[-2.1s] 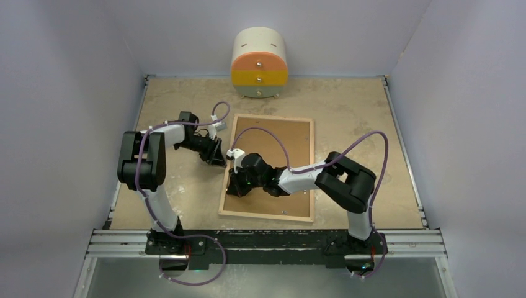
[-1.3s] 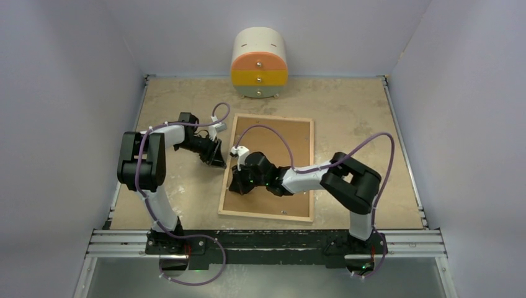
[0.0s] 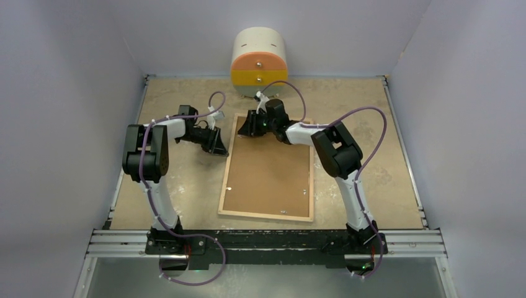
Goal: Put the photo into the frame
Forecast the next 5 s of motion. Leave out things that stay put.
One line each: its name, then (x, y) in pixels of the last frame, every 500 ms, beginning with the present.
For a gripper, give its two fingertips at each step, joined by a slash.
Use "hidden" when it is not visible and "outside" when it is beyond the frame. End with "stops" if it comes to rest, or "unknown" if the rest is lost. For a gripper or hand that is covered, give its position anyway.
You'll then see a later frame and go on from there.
wooden picture frame: (270, 166) (270, 166) (270, 166) (270, 166) (270, 166) (266, 165) (250, 163) (246, 162) (248, 163) (255, 165) (262, 170)
robot's left gripper: (227, 153)/(229, 154) (227, 153)/(229, 154) (227, 153)/(229, 154) (226, 152)/(228, 154) (219, 155)/(223, 159) (218, 163)/(222, 170) (210, 165)/(213, 174) (176, 116)/(184, 122) (180, 129)/(187, 133) (191, 153)/(195, 160) (199, 168)/(201, 173)
robot's right gripper: (238, 133)/(243, 132) (234, 136)/(239, 136) (232, 136)/(236, 136) (236, 139)/(242, 140) (299, 122)/(314, 131) (288, 126)/(304, 133) (248, 119)/(267, 120) (278, 156)/(299, 158) (282, 192)/(301, 197) (295, 160)/(313, 169) (300, 134)/(316, 142)

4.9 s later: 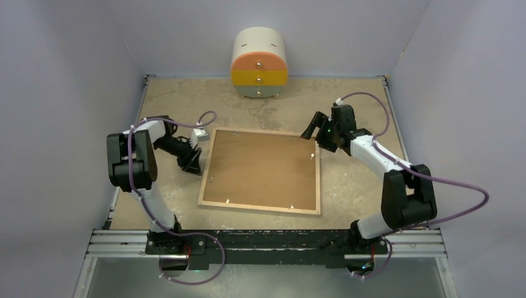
robot's right gripper: (302, 136)/(318, 144) (238, 171)/(251, 171) (211, 180)/(222, 179) (206, 180)/(215, 179) (204, 179)/(213, 179) (203, 179)/(211, 179) (208, 182)/(217, 182) (203, 180)/(211, 180) stops

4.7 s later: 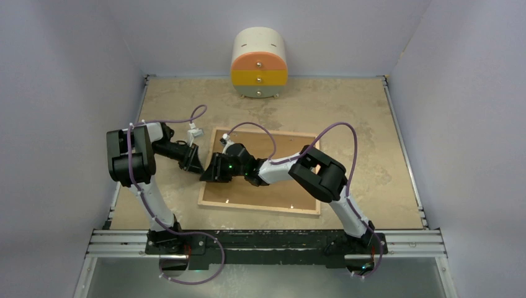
robot's left gripper: (204, 172)/(206, 173) (204, 172)/(205, 173) (204, 172)/(205, 173) (204, 172)/(205, 173) (204, 172)/(205, 173) (204, 172)/(205, 174) (201, 180)/(202, 182) (206, 185)/(206, 187) (205, 199)/(205, 206) (200, 165)/(200, 177) (184, 132)/(188, 136)
robot's right gripper: (202, 178)/(208, 179) (203, 179)/(210, 179) (205, 178)/(211, 179) (205, 178)/(209, 178) (205, 178)/(209, 178) (207, 176)/(213, 176) (293, 130)/(308, 141) (302, 138)/(319, 147) (271, 119)/(288, 124) (287, 120)/(307, 126) (300, 176)/(318, 186)

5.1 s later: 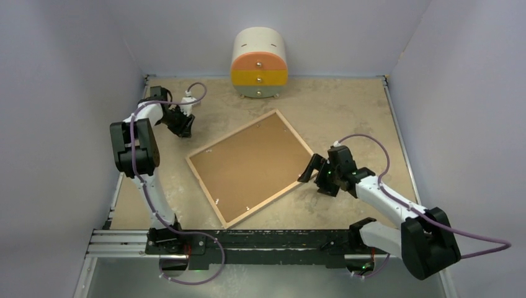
wooden picture frame: (253, 165) (255, 167) (261, 177) stops
robot's left gripper: (186, 132)/(191, 136) (201, 151)/(204, 157) (213, 174)/(214, 180) (208, 178)/(209, 182) (211, 175)/(212, 179) (213, 174)/(214, 178) stops
robot's right gripper: (299, 179)/(317, 190) (292, 154)/(309, 165) (290, 138)/(306, 149) (276, 140)/(292, 145) (227, 192)/(239, 190) (213, 202)/(223, 198) (209, 203)/(219, 200) stops

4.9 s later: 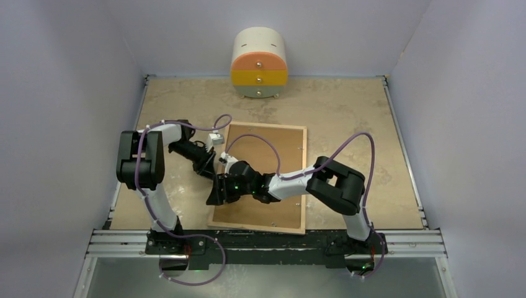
robot's left gripper: (215, 176)/(216, 179) (210, 159)/(211, 161) (218, 158)/(219, 161) (220, 159)/(221, 161) (220, 160)/(221, 161) (220, 160)/(221, 161) (220, 160)/(221, 161) (220, 160)/(221, 161) (220, 160)/(221, 161) (220, 160)/(220, 162) (213, 167)/(215, 170)
robot's right gripper: (208, 201)/(217, 199) (224, 160)/(237, 159) (228, 145)/(239, 146) (223, 143)/(233, 144) (221, 145)/(230, 146) (219, 145)/(227, 147) (219, 145)/(227, 146) (224, 147)/(233, 148) (220, 144)/(229, 145) (222, 142)/(232, 145) (295, 120)/(311, 131)

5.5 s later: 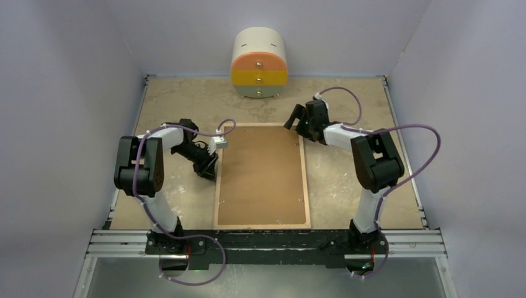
wooden picture frame: (261, 175) (248, 162) (248, 162) (248, 162) (255, 164) (260, 169) stops
robot's left gripper: (215, 176)/(216, 180) (211, 182)/(213, 191) (190, 115)/(196, 123) (194, 122)/(200, 127) (195, 148)/(199, 154) (199, 171)/(201, 176) (201, 172)/(202, 175) (201, 173)/(202, 175) (201, 173)/(203, 175) (201, 172)/(202, 175) (194, 159)/(199, 169)
robot's right gripper: (284, 126)/(301, 135) (248, 113)/(266, 116) (285, 143)/(305, 149) (290, 190)/(307, 200) (297, 152)/(313, 165) (259, 149)/(274, 154) (208, 176)/(220, 178) (200, 174)/(210, 176) (200, 172)/(208, 173) (204, 175)/(214, 175) (239, 200)/(248, 191)

